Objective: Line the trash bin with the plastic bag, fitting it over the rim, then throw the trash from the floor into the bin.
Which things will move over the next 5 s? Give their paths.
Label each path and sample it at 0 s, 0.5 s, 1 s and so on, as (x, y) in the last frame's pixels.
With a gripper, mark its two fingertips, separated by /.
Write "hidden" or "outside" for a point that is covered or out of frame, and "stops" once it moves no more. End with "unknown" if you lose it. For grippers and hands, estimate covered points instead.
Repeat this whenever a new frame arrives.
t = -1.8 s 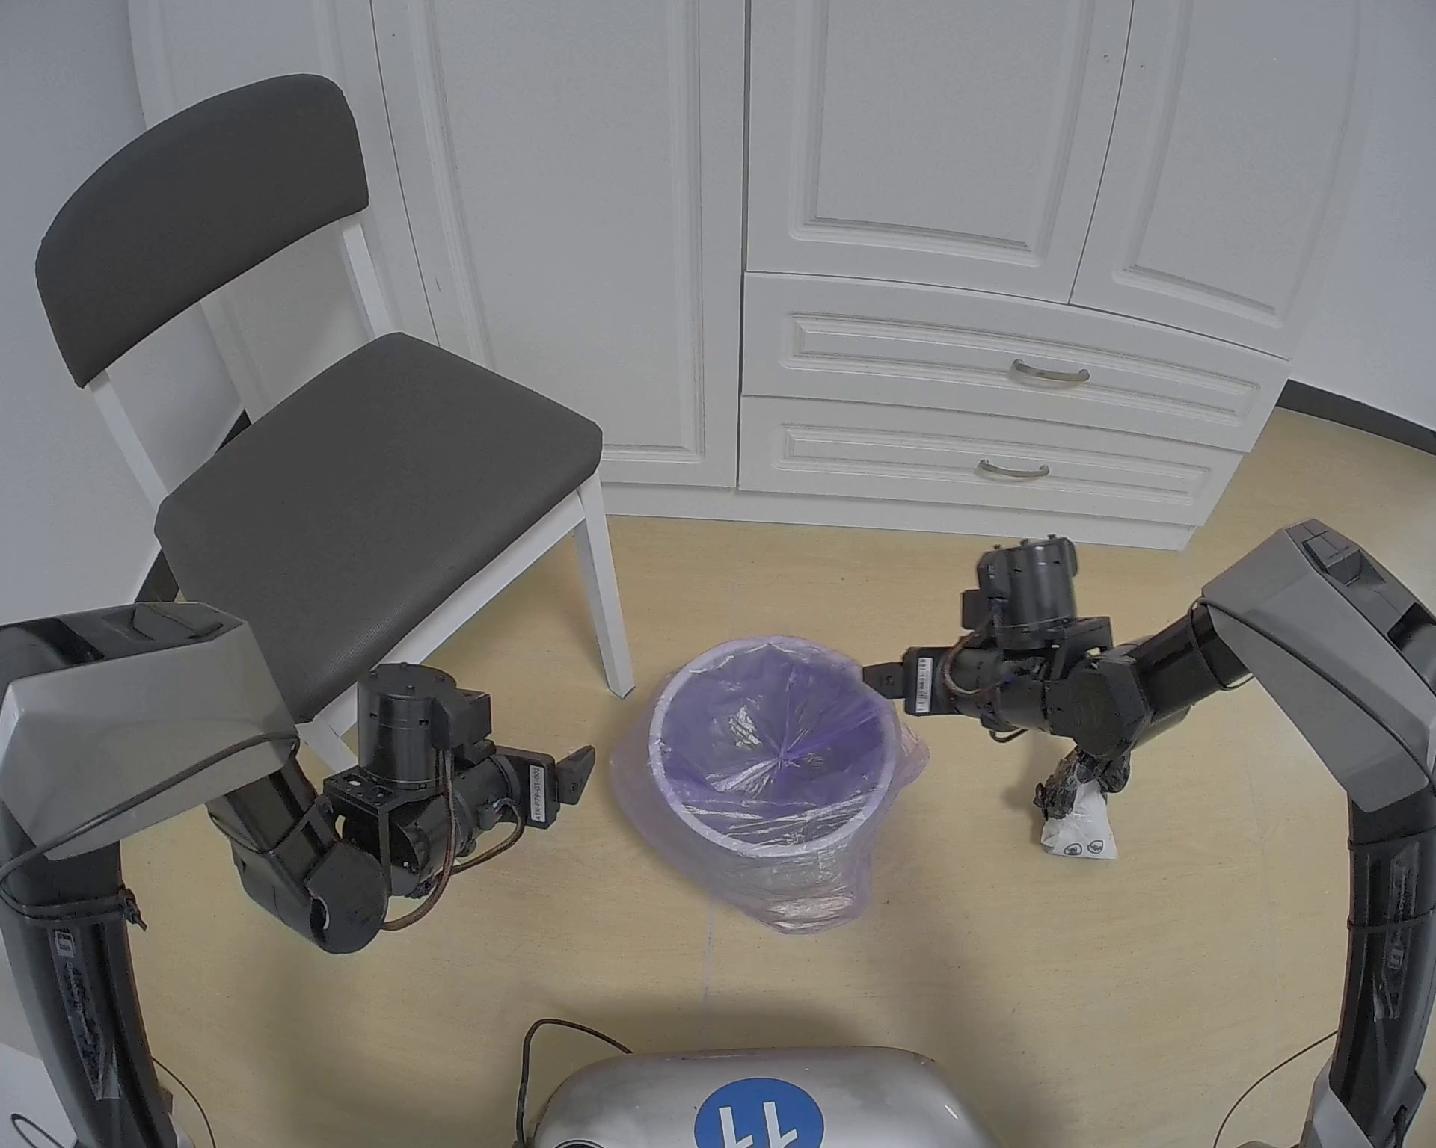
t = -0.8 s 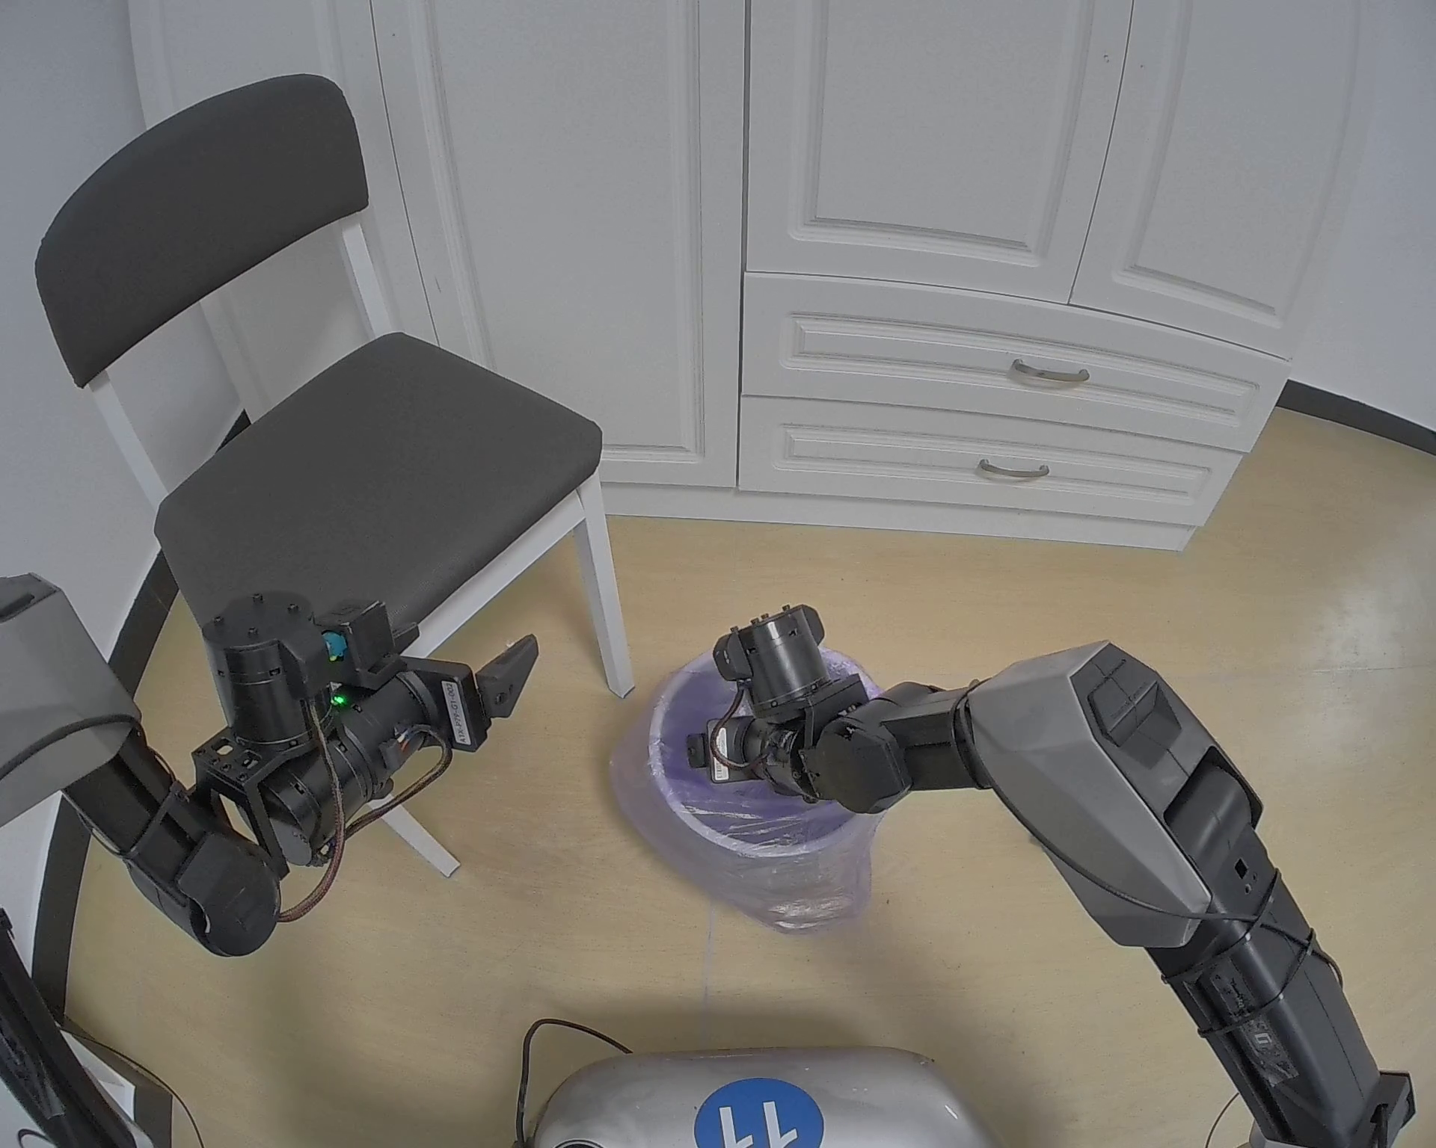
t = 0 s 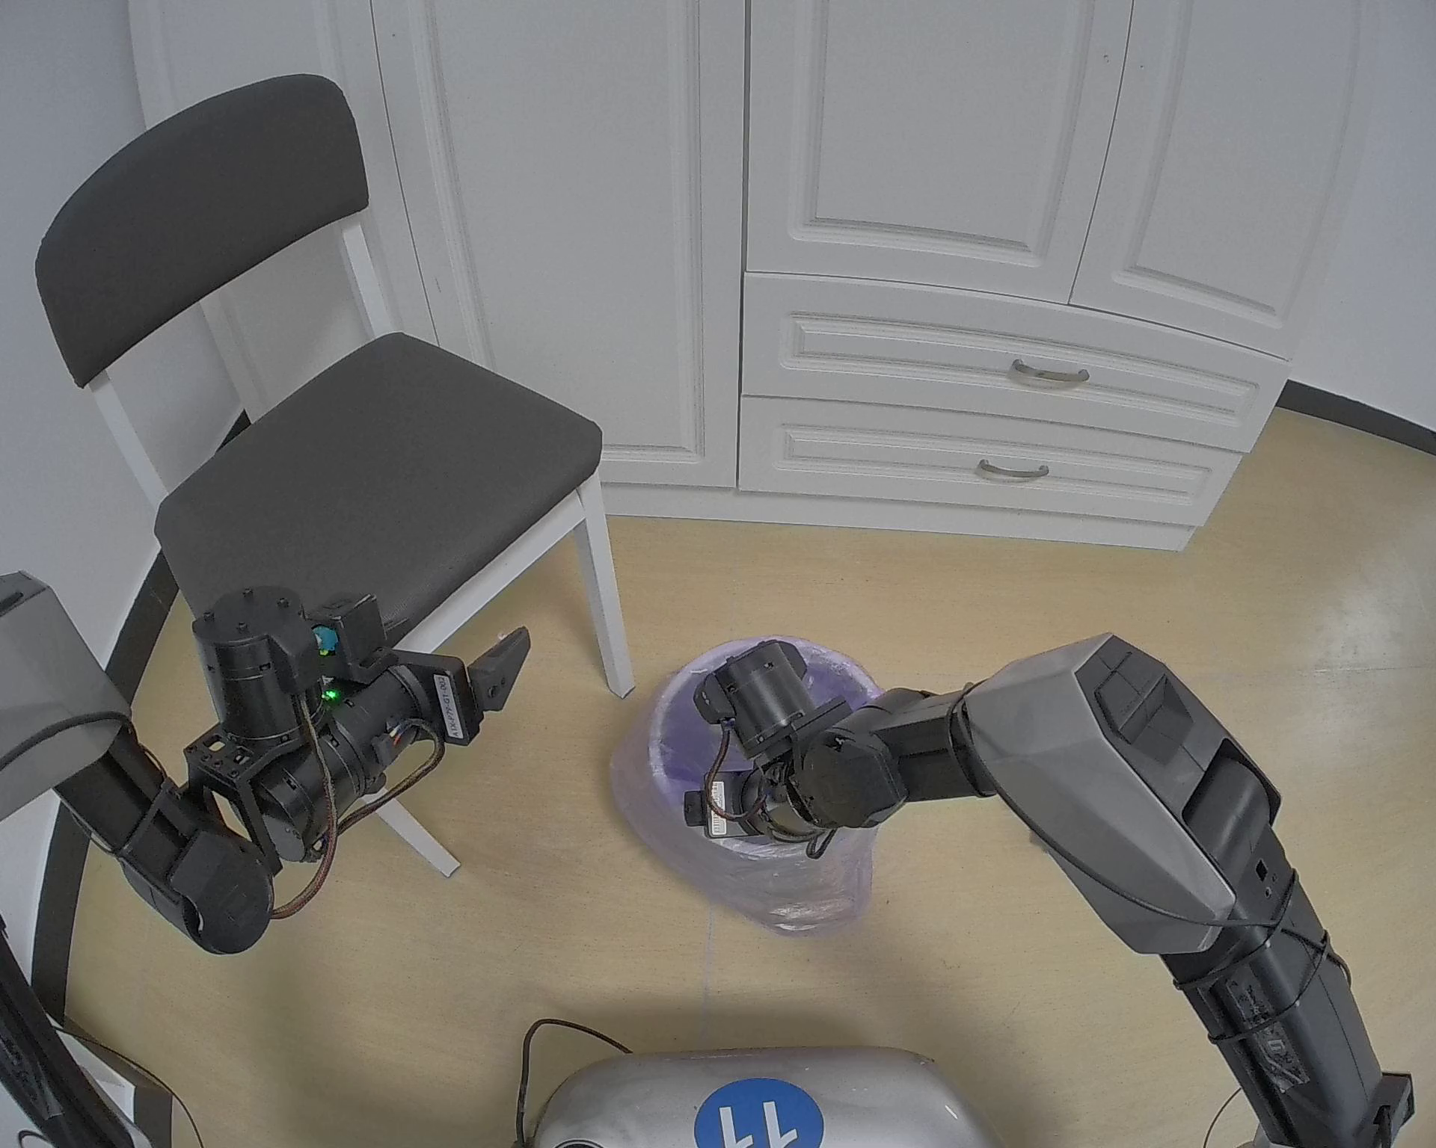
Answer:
robot's left gripper: (406, 624)/(519, 634) (401, 622)/(514, 632) (400, 622)/(513, 631) (400, 623)/(512, 632) (397, 614)/(509, 623) (392, 607)/(505, 616) (386, 602)/(499, 611) stops
robot's right gripper: (696, 813)/(799, 806) (706, 774)/(808, 765) (727, 778)/(822, 758) (727, 804)/(821, 780) (726, 787)/(821, 761) (777, 781)/(867, 729) (807, 811)/(891, 749) (824, 821)/(908, 757) (774, 772)/(863, 716) (754, 827)/(837, 766) (753, 832)/(835, 769)

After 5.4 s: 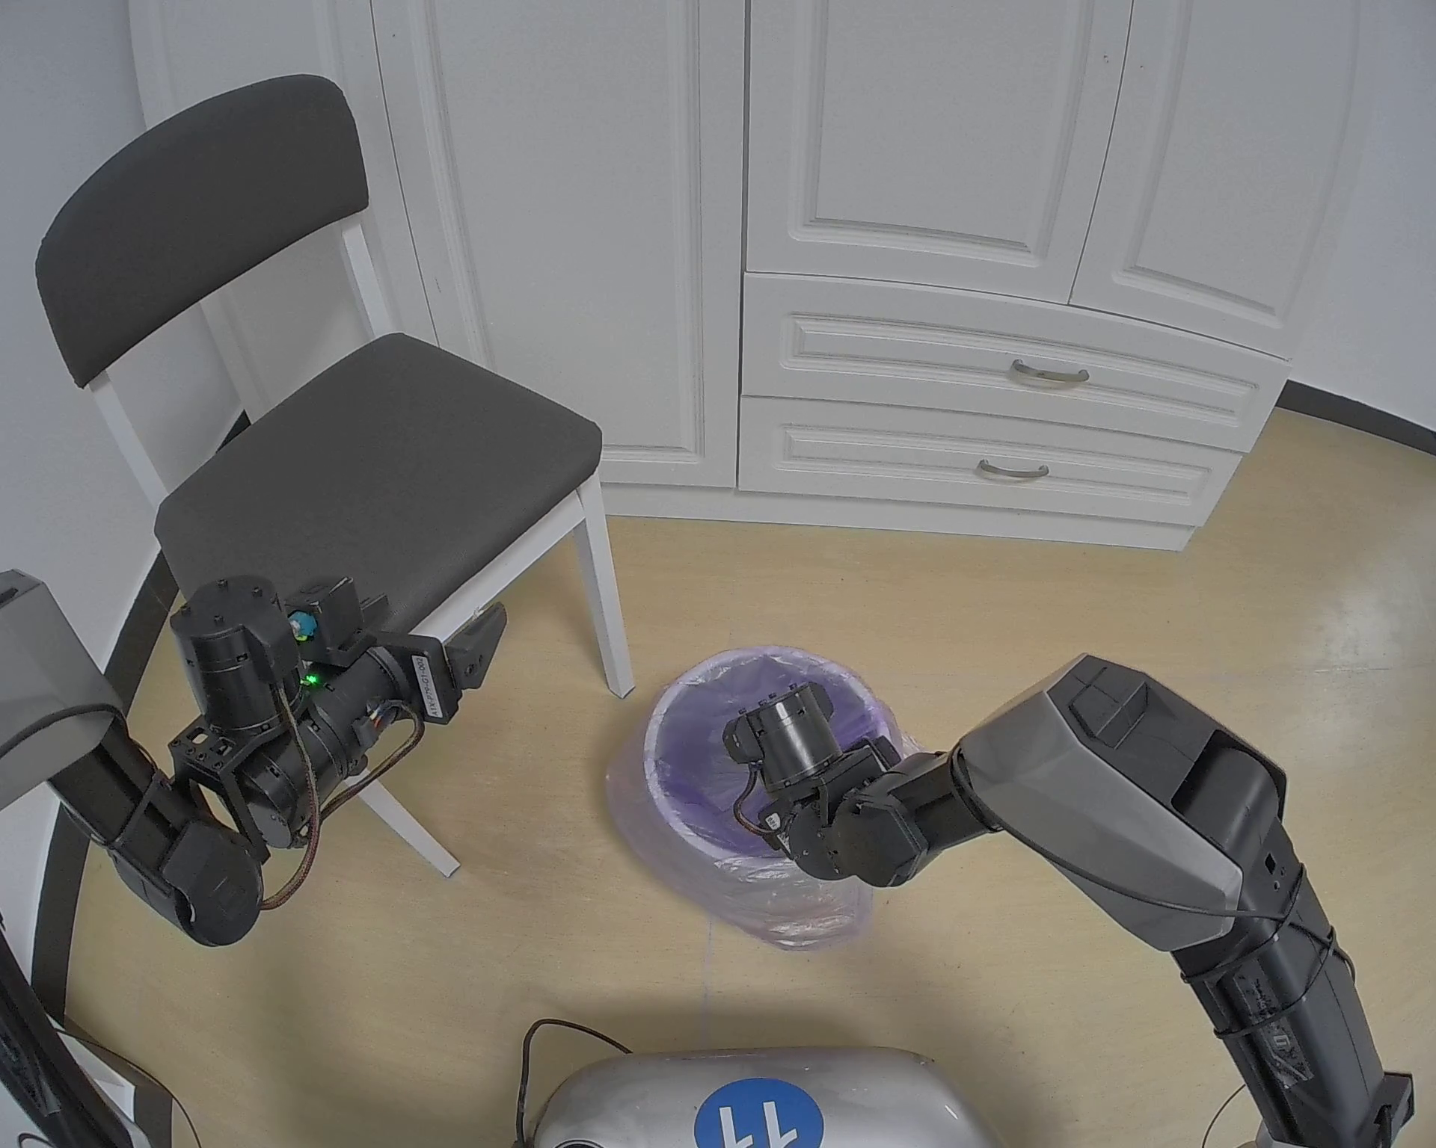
robot's right gripper: (785, 810)/(868, 749) (785, 842)/(866, 777) (792, 809)/(876, 748) (829, 745)/(917, 695) (866, 735)/(951, 691) (872, 738)/(956, 694) (862, 741)/(947, 696) (790, 783)/(876, 724) (771, 816)/(853, 756) (753, 838)/(833, 775) (765, 801)/(849, 744)

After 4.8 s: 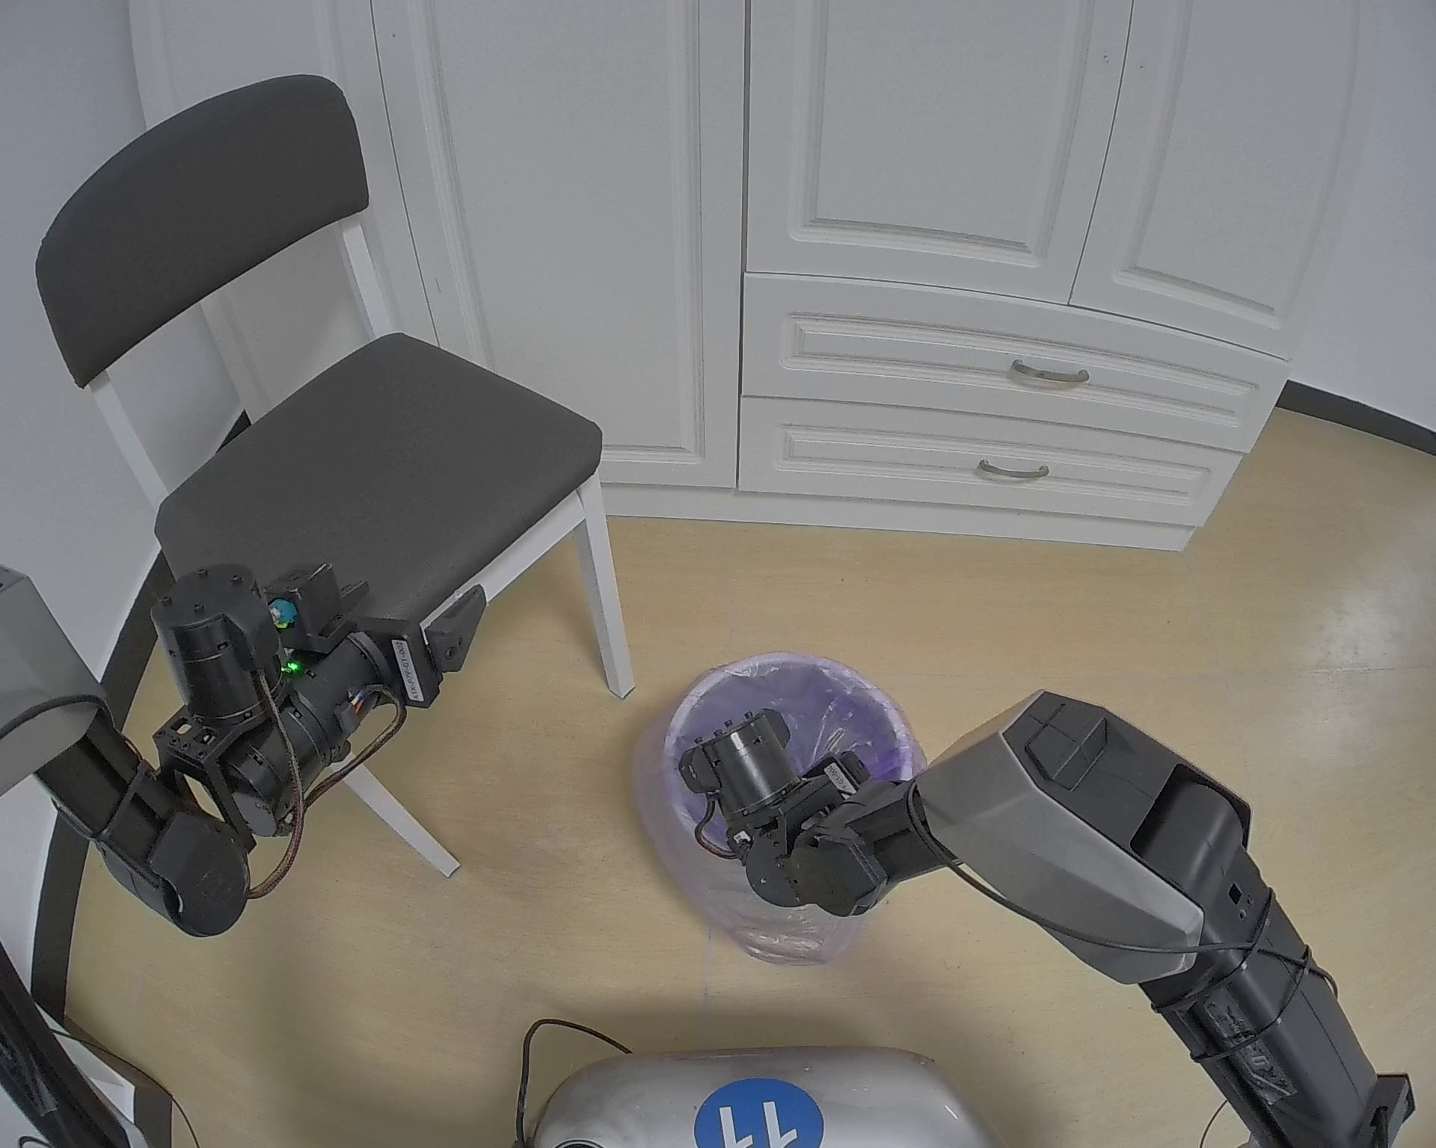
robot's left gripper: (363, 587)/(474, 592) (363, 588)/(474, 593) (363, 588)/(474, 594) (363, 596)/(476, 604) (389, 624)/(508, 647) (367, 706)/(490, 751) (330, 723)/(450, 743) (303, 702)/(416, 705) (288, 677)/(404, 685) (266, 664)/(381, 673) (270, 667)/(386, 679)
robot's right gripper: (761, 820)/(843, 760) (738, 775)/(826, 725) (721, 801)/(806, 748) (766, 808)/(855, 748) (875, 799)/(987, 736) (1009, 712)/(1128, 679) (1123, 686)/(1222, 684) (1132, 595)/(1214, 629) (1111, 655)/(1181, 685) (1092, 721)/(1156, 747) (1077, 718)/(1138, 744)

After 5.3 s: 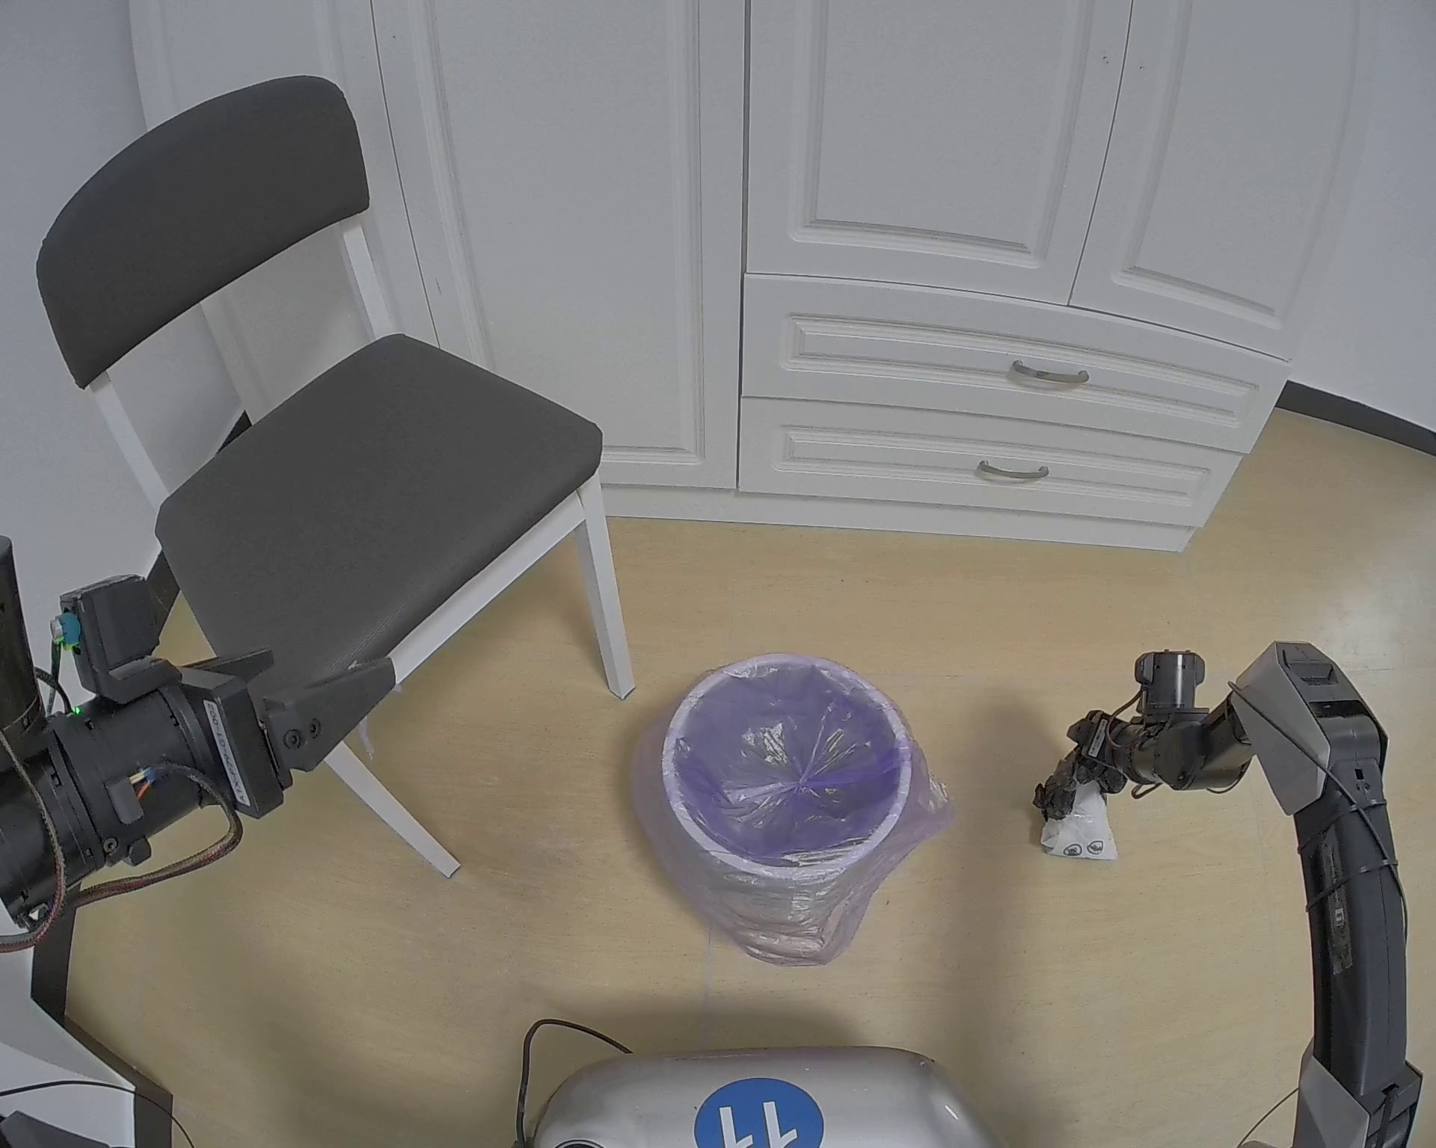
crumpled black and white trash: (1081, 789) (1081, 789) (1081, 789) (1080, 788) (1081, 786) (1100, 767) (1128, 723) (1150, 687) (1126, 676) (1025, 653) (921, 631)
robot's left gripper: (269, 656)/(384, 668) (270, 660)/(386, 672) (269, 660)/(385, 672) (269, 659)/(385, 672) (271, 661)/(388, 678) (267, 656)/(385, 685) (248, 641)/(364, 669) (232, 626)/(345, 653) (239, 603)/(354, 627) (291, 581)/(413, 602) (314, 581)/(440, 605)
robot's right gripper: (1076, 734)/(1138, 760) (1070, 757)/(1131, 783) (1070, 755)/(1131, 782) (1085, 762)/(1116, 776) (1100, 778)/(1104, 780) (1127, 746)/(1131, 747) (1161, 686)/(1165, 686) (1187, 667)/(1193, 665) (1165, 668)/(1171, 666) (1038, 601)/(1045, 601) (932, 550)/(939, 551)

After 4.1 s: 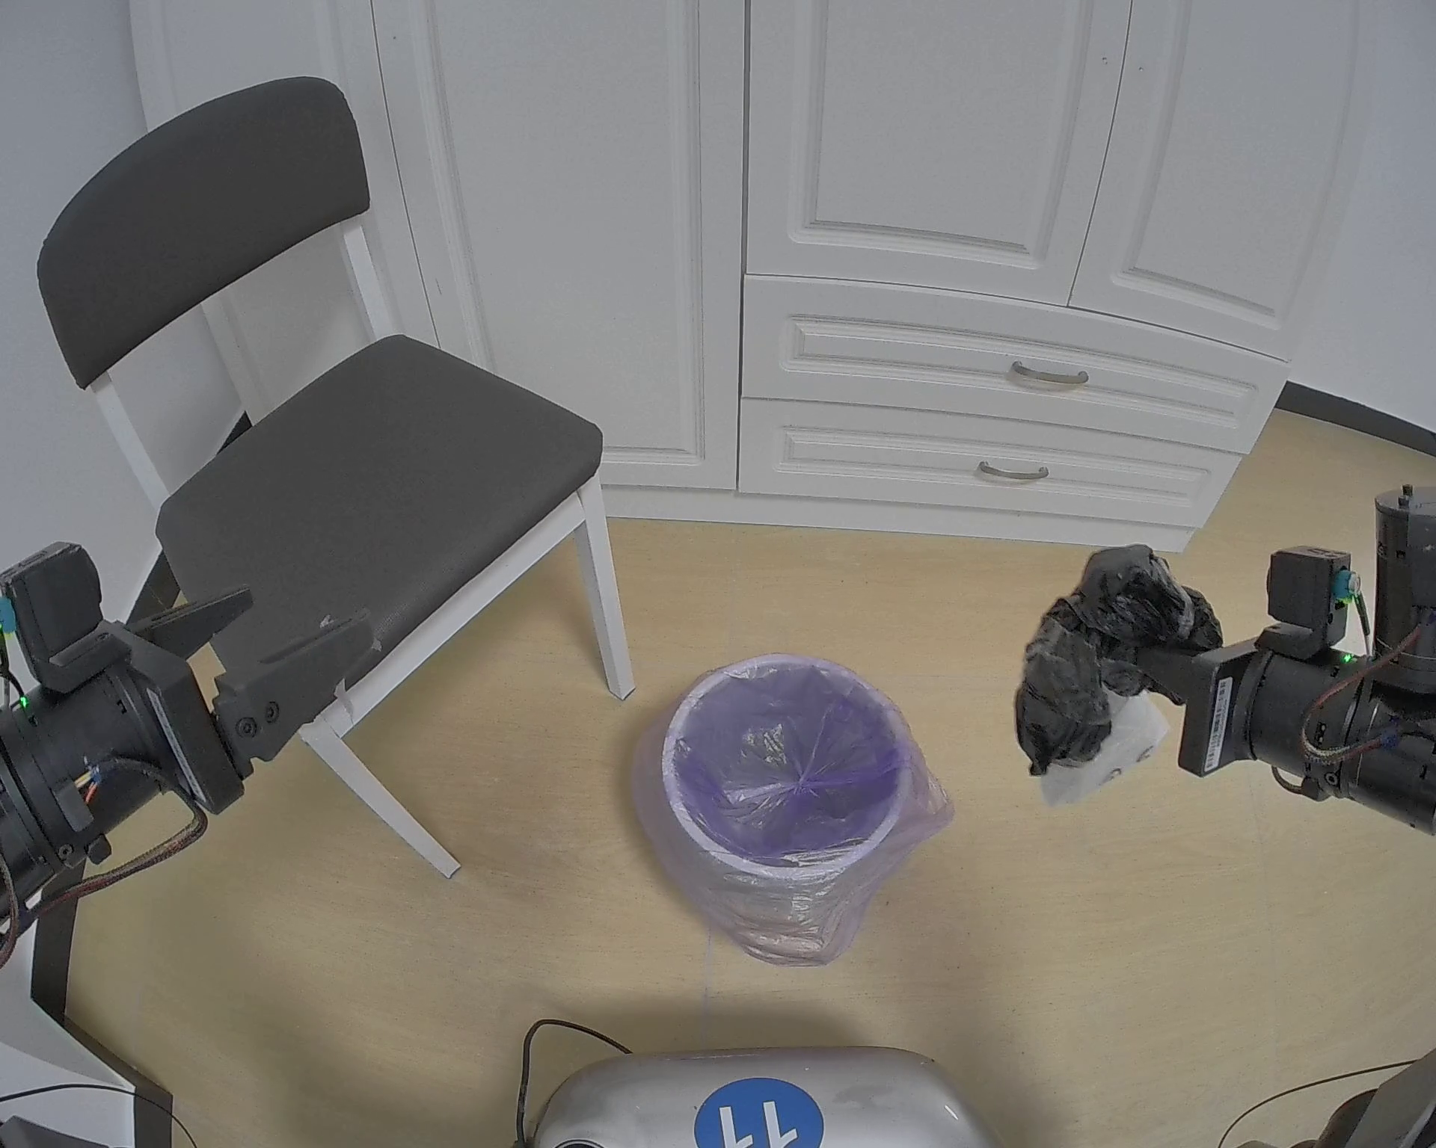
crumpled black and white trash: (1108, 670) (1004, 649) (900, 627) (816, 618) (810, 661) (794, 675) (780, 700) (786, 730) (784, 756) (764, 760) (762, 756)
robot's left gripper: (246, 596)/(362, 621) (302, 582)/(425, 604) (314, 581)/(441, 606) (305, 575)/(431, 600) (316, 583)/(443, 608) (314, 584)/(440, 607) (300, 574)/(423, 590) stops
robot's right gripper: (1144, 656)/(1150, 654) (1016, 595)/(1022, 595) (909, 565)/(916, 566) (842, 597)/(849, 597) (836, 647)/(843, 647) (812, 654)/(819, 654) (796, 681)/(802, 681) (805, 723)/(810, 723) (800, 735)/(805, 735) (778, 739)/(784, 739) (773, 733)/(779, 733)

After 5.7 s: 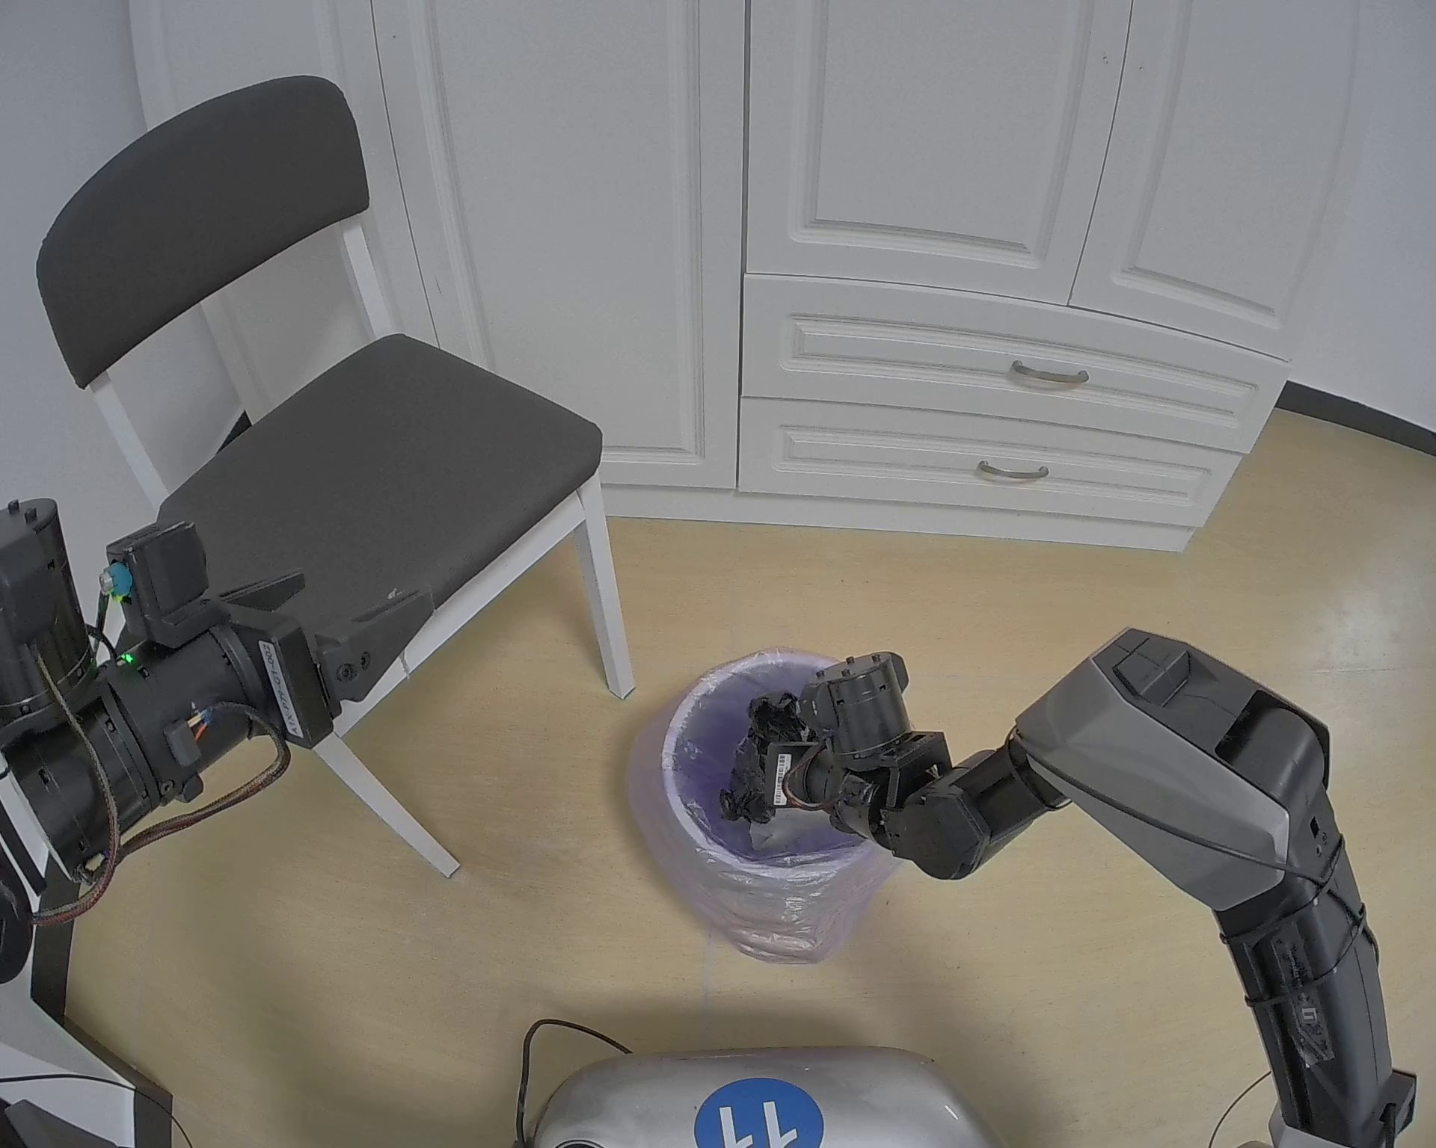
crumpled black and white trash: (781, 771) (787, 742) (778, 749) (752, 743) (763, 744) (774, 746) (778, 742) (781, 736) (779, 729) (783, 747) (779, 756)
robot's right gripper: (796, 756)/(801, 756) (804, 723)/(809, 724) (798, 736)/(804, 736) (756, 717)/(761, 717) (791, 738)/(796, 738) (801, 724)/(806, 725) (799, 733)/(804, 733) (814, 693)/(819, 694) (800, 713)/(805, 713) (799, 731)/(804, 731) (793, 738)/(798, 738)

